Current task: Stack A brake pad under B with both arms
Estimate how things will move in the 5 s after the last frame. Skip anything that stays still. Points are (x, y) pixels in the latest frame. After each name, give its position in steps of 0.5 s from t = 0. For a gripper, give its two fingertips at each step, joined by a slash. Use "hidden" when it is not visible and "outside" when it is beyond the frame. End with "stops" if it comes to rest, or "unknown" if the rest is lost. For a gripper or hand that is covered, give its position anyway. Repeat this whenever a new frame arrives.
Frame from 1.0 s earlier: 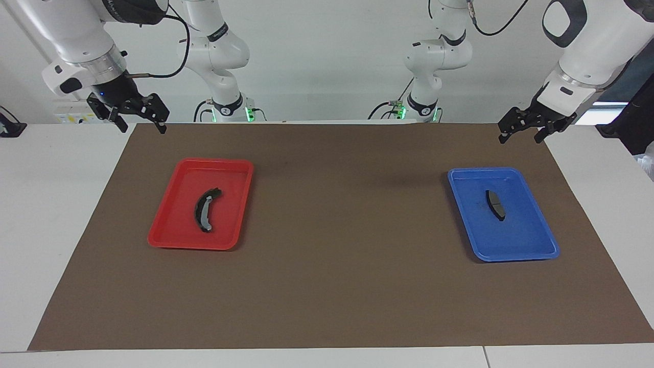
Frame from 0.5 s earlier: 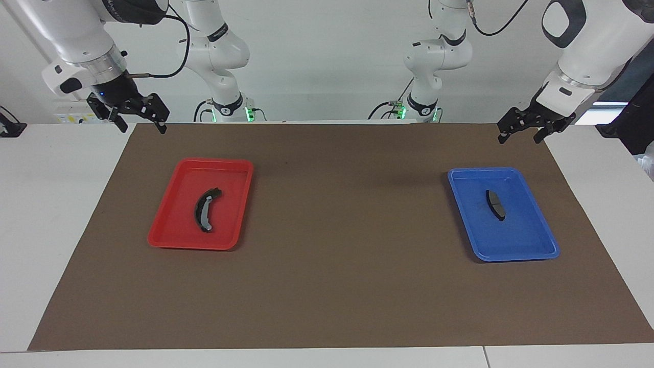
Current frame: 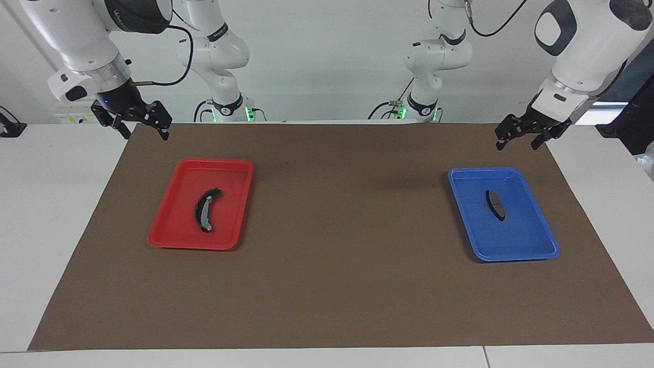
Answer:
curved black-and-grey brake pad: (206, 210) (206, 210) (206, 210) (206, 210) (206, 210) (206, 210) (196, 211) (193, 212) (193, 212) (195, 212) (275, 208)
small dark brake pad: (496, 204) (496, 204) (496, 204) (496, 204) (497, 205) (499, 204) (448, 205) (396, 205) (369, 207) stops
robot's left gripper: (503, 147)/(535, 146) (494, 172)/(523, 171) (492, 200)/(518, 198) (490, 205)/(513, 203) (492, 206)/(504, 205) (497, 204)/(508, 204) (444, 204)/(455, 203) (377, 204)/(388, 203) (361, 206)/(373, 206) (364, 209)/(390, 208) (423, 208)/(451, 206)
robot's right gripper: (128, 136)/(164, 138) (170, 185)/(202, 184) (186, 211)/(215, 210) (190, 212)/(212, 211) (192, 211)/(211, 210) (195, 211)/(208, 211) (187, 211)/(200, 210) (185, 211)/(199, 210) (185, 211)/(199, 210) (188, 211)/(202, 210) (267, 199)/(281, 198)

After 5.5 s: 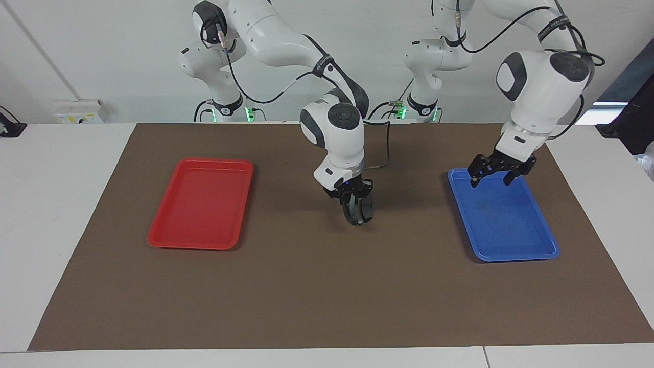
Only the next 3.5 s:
robot's left gripper: (477, 185)/(507, 182) (502, 161)/(534, 158) (507, 156)/(539, 153) (504, 157)/(535, 155) stops
robot's right gripper: (342, 204)/(355, 204) (350, 210)/(362, 209) (352, 207)/(364, 206) (349, 204)/(369, 203) (303, 196)/(335, 198) (181, 167)/(217, 170) (122, 129)/(159, 131) (126, 133)/(162, 135)

